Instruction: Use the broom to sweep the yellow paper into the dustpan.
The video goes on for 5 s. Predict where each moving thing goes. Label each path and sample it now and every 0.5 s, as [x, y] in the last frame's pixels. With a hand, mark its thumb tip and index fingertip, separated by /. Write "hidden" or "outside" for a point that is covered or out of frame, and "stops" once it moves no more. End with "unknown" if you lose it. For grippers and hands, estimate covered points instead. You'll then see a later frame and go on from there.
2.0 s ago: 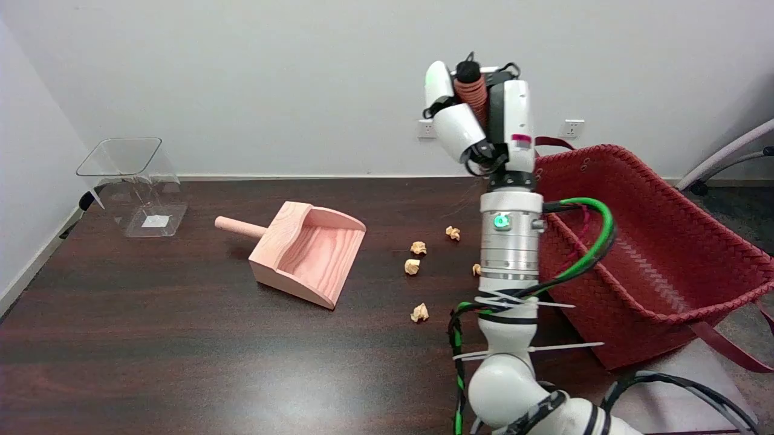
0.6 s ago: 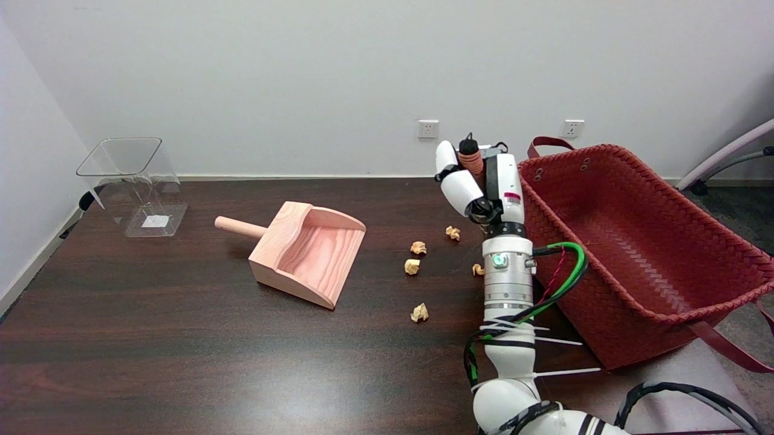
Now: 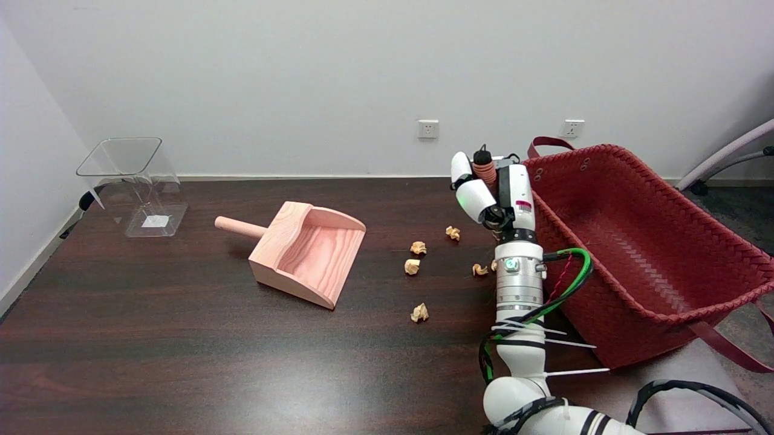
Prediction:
brown straw broom: [491, 232] [489, 237] [468, 239] [448, 241] [423, 240] [396, 234] [372, 228] [357, 217] [352, 205] [372, 190] [412, 180]
crumpled yellow paper ball: [418, 248] [418, 248] [418, 248] [418, 248] [418, 248] hidden hidden hidden [389, 239] hidden [389, 239]
crumpled yellow paper ball: [412, 266] [412, 266] [412, 266] [412, 266] [412, 266] hidden hidden hidden hidden [356, 272] [356, 272]
crumpled yellow paper ball: [420, 313] [420, 313] [420, 313] [420, 313] [420, 313] hidden hidden hidden hidden [359, 306] [359, 306]
crumpled yellow paper ball: [479, 269] [479, 269] hidden hidden hidden hidden hidden hidden hidden [362, 265] [362, 265]
crumpled yellow paper ball: [497, 266] [495, 266] hidden hidden hidden hidden hidden hidden [335, 249] hidden hidden
white robot hand: [460, 157]/[472, 170] [457, 163]/[468, 176] [434, 165]/[446, 179] [412, 167]/[423, 181] [386, 166]/[397, 181] [358, 160]/[368, 175] [332, 153]/[343, 169] [315, 141]/[326, 157] [312, 125]/[324, 143] [331, 104]/[343, 122] [372, 89]/[384, 108]

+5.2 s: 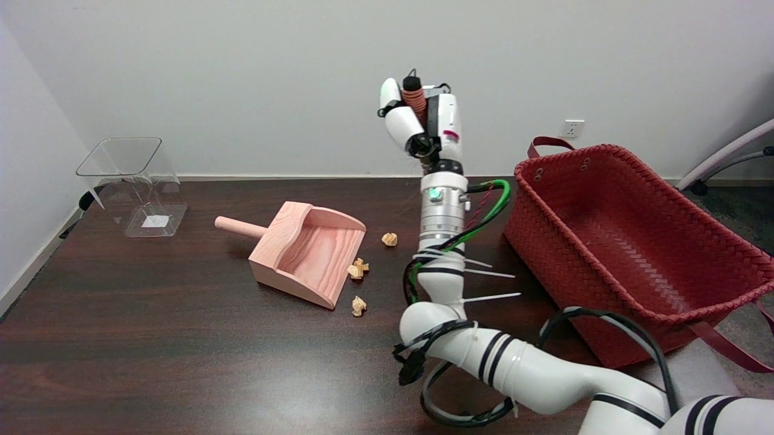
brown straw broom: [429, 176] [456, 180] [466, 196] [465, 211] [453, 219] [431, 223] [395, 221] [360, 219] [339, 216] [339, 211] [343, 200]
crumpled yellow paper ball: [389, 239] [389, 239] [389, 239] [389, 239] [389, 239] [389, 239] hidden hidden hidden [313, 242] [317, 241]
crumpled yellow paper ball: [356, 272] [356, 272] [356, 272] [356, 272] [356, 272] [356, 272] hidden hidden hidden [325, 269] [322, 270]
crumpled yellow paper ball: [359, 306] [359, 306] [359, 306] [359, 306] [359, 306] [357, 305] [351, 304] [345, 303] stops
crumpled yellow paper ball: [362, 265] [362, 265] [362, 265] [362, 265] [362, 265] [362, 265] hidden hidden hidden [289, 255] [289, 255]
crumpled yellow paper ball: hidden hidden hidden [451, 244] hidden hidden hidden hidden hidden [302, 257] [304, 257]
white robot hand: [389, 83]/[402, 103] [419, 90]/[430, 108] [429, 113]/[440, 130] [429, 133]/[439, 149] [418, 142]/[428, 159] [397, 146]/[406, 163] [360, 144]/[371, 161] [324, 142]/[335, 159] [305, 135]/[315, 153] [312, 122]/[321, 144] [322, 103]/[330, 129]

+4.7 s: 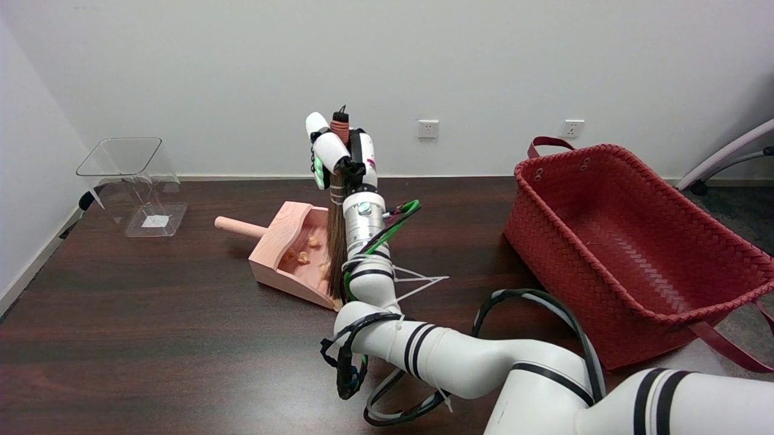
brown straw broom: [339, 209] [346, 193] [364, 188] [371, 193] [374, 198] [364, 201] [354, 204] [350, 204] [355, 207] [373, 215] [378, 224]
crumpled yellow paper ball: hidden hidden hidden hidden [357, 232] [355, 232] [349, 232] [318, 238] [299, 242] stops
white robot hand: [314, 117]/[323, 140] [327, 94]/[335, 121] [333, 89]/[345, 114] [330, 104]/[342, 124] [326, 116]/[338, 134] [319, 120]/[330, 139] [313, 121]/[324, 142] [327, 112]/[334, 138] [342, 109]/[347, 138] [356, 117]/[363, 145] [342, 134]/[353, 157]

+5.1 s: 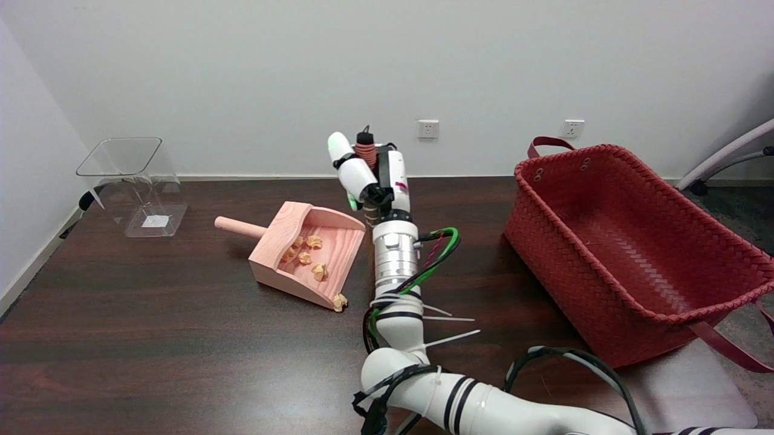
brown straw broom: [379, 226] [353, 240] [334, 245] [322, 237] [319, 234] [333, 221] [352, 231] [359, 260] [358, 274] [341, 273] [337, 259]
crumpled yellow paper ball: [319, 271] [319, 271] [319, 271] [314, 267] [294, 250] stops
white robot hand: [337, 138]/[350, 160] [306, 158]/[319, 176] [283, 164]/[297, 180] [272, 151]/[287, 169] [279, 140]/[294, 162] [307, 117]/[321, 145] [314, 123]/[331, 145] [321, 157]/[337, 176] [317, 175]/[334, 193] [305, 176]/[319, 201] [310, 158]/[322, 185]

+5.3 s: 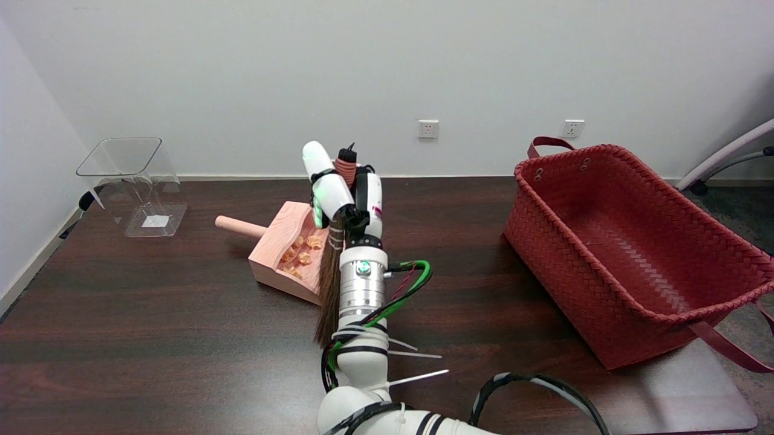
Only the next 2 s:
brown straw broom: [335, 250] [341, 233] [349, 220] [366, 208] [381, 198]
white robot hand: [313, 146]/[324, 175] [322, 127]/[333, 157] [334, 112]/[344, 143] [356, 98]/[363, 131] [375, 88]/[381, 122]

